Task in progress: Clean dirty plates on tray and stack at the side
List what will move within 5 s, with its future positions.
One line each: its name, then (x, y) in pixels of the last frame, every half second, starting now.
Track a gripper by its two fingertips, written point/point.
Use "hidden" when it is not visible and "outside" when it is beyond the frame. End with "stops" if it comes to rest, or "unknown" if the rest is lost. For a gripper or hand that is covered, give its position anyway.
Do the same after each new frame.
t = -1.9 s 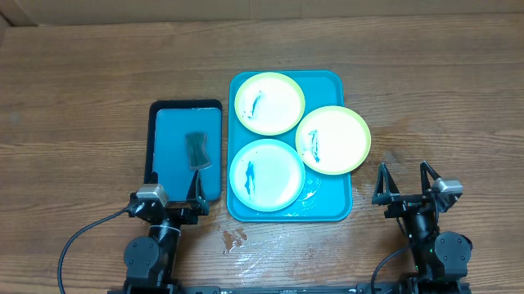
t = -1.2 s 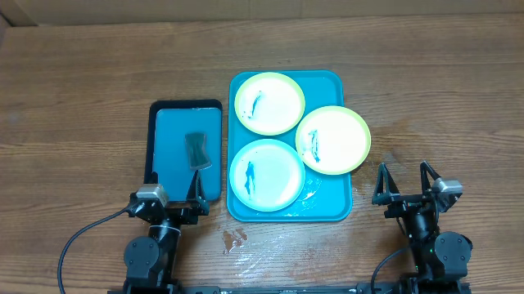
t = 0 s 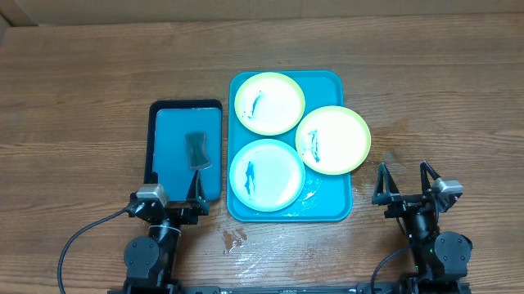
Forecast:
robot's left gripper: (157, 174)/(196, 172) (157, 174)/(196, 172) (157, 174)/(196, 172) (157, 174)/(196, 172) (157, 174)/(196, 172) (156, 173)/(196, 171) (152, 169)/(194, 169) (156, 138)/(202, 133) (173, 141)/(215, 133) (173, 144)/(204, 135) (194, 155)/(207, 151)
robot's right gripper: (382, 165)/(421, 163) (382, 165)/(421, 163) (382, 165)/(421, 163) (382, 165)/(421, 163) (382, 165)/(421, 163) (381, 165)/(420, 163) (369, 174)/(409, 159) (372, 143)/(414, 139) (322, 144)/(352, 144) (291, 166)/(325, 166) (301, 185)/(332, 188)

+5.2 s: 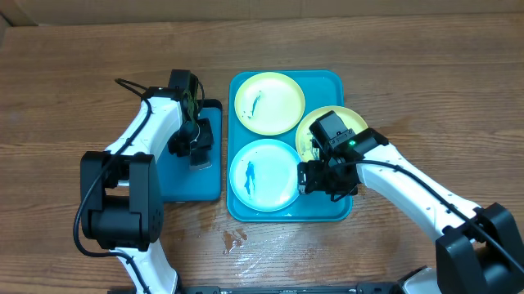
dark sponge: (197, 150) (197, 156) (216, 160) (235, 165) (254, 169) (255, 166) (256, 164) (258, 161) (259, 159) stops
robot's left gripper: (192, 152)/(207, 148) (198, 156)/(198, 155) (190, 127)/(190, 127) (209, 130)/(209, 130) (253, 165)/(253, 165) (251, 170)/(251, 169) (273, 175)/(273, 175) (238, 169)/(238, 169) (275, 160)/(275, 160) (270, 188)/(270, 188) (238, 162)/(238, 162)
robot's right gripper: (300, 189)/(332, 189) (300, 182)/(329, 176) (294, 177)/(312, 175) (304, 178)/(304, 178) (306, 176)/(306, 176) stops

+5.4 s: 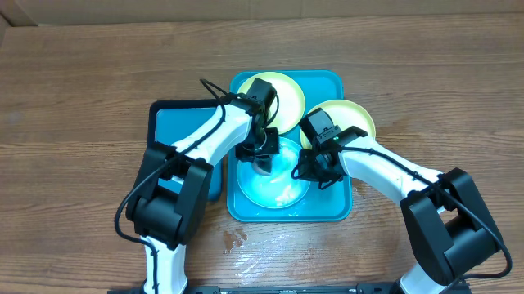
light blue plate: (273, 172) (275, 173) (275, 172) (275, 168) (269, 146) (204, 126) (179, 128) (173, 132) (172, 130) (174, 128) (198, 117)
dark sponge: (263, 158) (276, 173) (235, 164) (193, 150) (194, 156) (194, 157) (194, 157) hidden hidden hidden (194, 157)
robot's left gripper: (268, 159)/(268, 159) (288, 180)/(289, 180) (227, 156)/(227, 156) (189, 154)/(193, 152) (154, 133)/(192, 118) (132, 121)/(178, 102) (115, 131)/(164, 110) (76, 133)/(126, 102) (58, 150)/(110, 117) (65, 144)/(116, 114) (73, 137)/(124, 109)
robot's right gripper: (311, 175)/(311, 175) (313, 174)/(313, 174) (313, 175)/(314, 175) (313, 176)/(313, 176) (312, 152)/(312, 152) (245, 111)/(245, 111) (217, 110)/(217, 110) (210, 119)/(210, 119) (212, 118)/(212, 118) (213, 117)/(213, 117) (231, 112)/(231, 112)

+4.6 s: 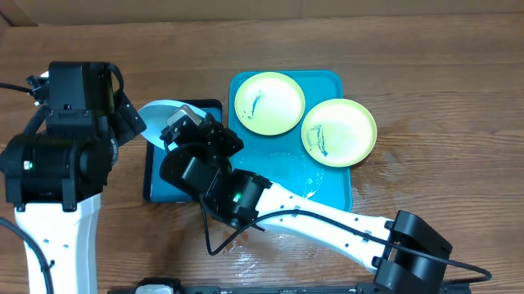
light blue plate: (174, 128) (204, 114) (285, 84) (429, 112) (405, 151) (401, 151) stops
yellow plate: (339, 132) (339, 132) (339, 132) (339, 132) (339, 132) (338, 131) (337, 130) (315, 154) (296, 173) stops
dark sponge: hidden (194, 157) (194, 157) (194, 157) (194, 157) (194, 157) (194, 157) (194, 157) (194, 157) (194, 157) (191, 144)
robot's left gripper: (66, 143)/(118, 113) (75, 134)/(125, 107) (75, 133)/(125, 106) (77, 132)/(126, 106) (76, 132)/(126, 105) (105, 126)/(152, 101) (118, 125)/(163, 100) (125, 128)/(168, 106) (151, 136)/(185, 121) (183, 167)/(197, 162) (194, 163)/(194, 163)
robot's right gripper: (213, 117)/(213, 117) (244, 107)/(244, 107) (341, 68)/(341, 68) (466, 145)/(466, 145) (419, 175)/(425, 180) (377, 118)/(393, 125) (372, 135)/(372, 135) (352, 156)/(353, 156) (330, 172)/(341, 174) (334, 151)/(351, 152) (334, 152)/(351, 153)

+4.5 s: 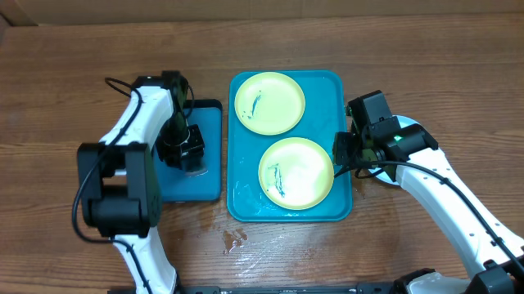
yellow plate: (296, 173) (296, 173) (296, 173) (296, 172) (296, 170) (296, 168) (296, 166) (295, 166) (295, 166) (291, 163) (292, 161)
dark sponge: (194, 157) (191, 144) (191, 144) (208, 155) (243, 157) (279, 158) (295, 159) (284, 157) (292, 169) (272, 168) (281, 164)
robot's left gripper: (183, 167)/(197, 162) (194, 163)/(194, 163) (192, 147)/(192, 146) (192, 166)/(193, 165) (211, 116)/(212, 116) (282, 136)/(282, 136) (288, 166)/(288, 166) (264, 160)/(264, 160) (298, 180)/(299, 180) (264, 179)/(264, 179) (270, 155)/(270, 155)
robot's right gripper: (334, 151)/(351, 152) (334, 152)/(351, 153) (336, 152)/(351, 153) (339, 151)/(355, 154) (328, 162)/(343, 163) (332, 167)/(332, 167) stops

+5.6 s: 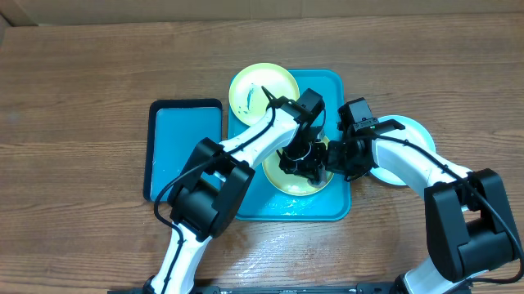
yellow plate: (298, 161) (295, 161) (294, 161) (295, 162) (294, 154) (237, 131) (197, 126) (187, 129) (183, 131) stops
dark sponge: (316, 170) (277, 161) (225, 148) (184, 151) (180, 161) (179, 160) (179, 160) (179, 160) hidden hidden hidden
robot's left gripper: (316, 178)/(316, 178) (267, 172)/(268, 172) (231, 138)/(231, 138) (179, 162)/(179, 162) (160, 160)/(195, 143) (111, 110)/(155, 85) (108, 116)/(153, 90) stops
robot's right gripper: (334, 169)/(334, 169) (333, 169)/(333, 169) (331, 169)/(331, 169) (331, 169)/(331, 169) (335, 167)/(336, 167) (276, 107)/(276, 107) (230, 118)/(230, 118) (226, 119)/(226, 119) (222, 125)/(222, 125) stops

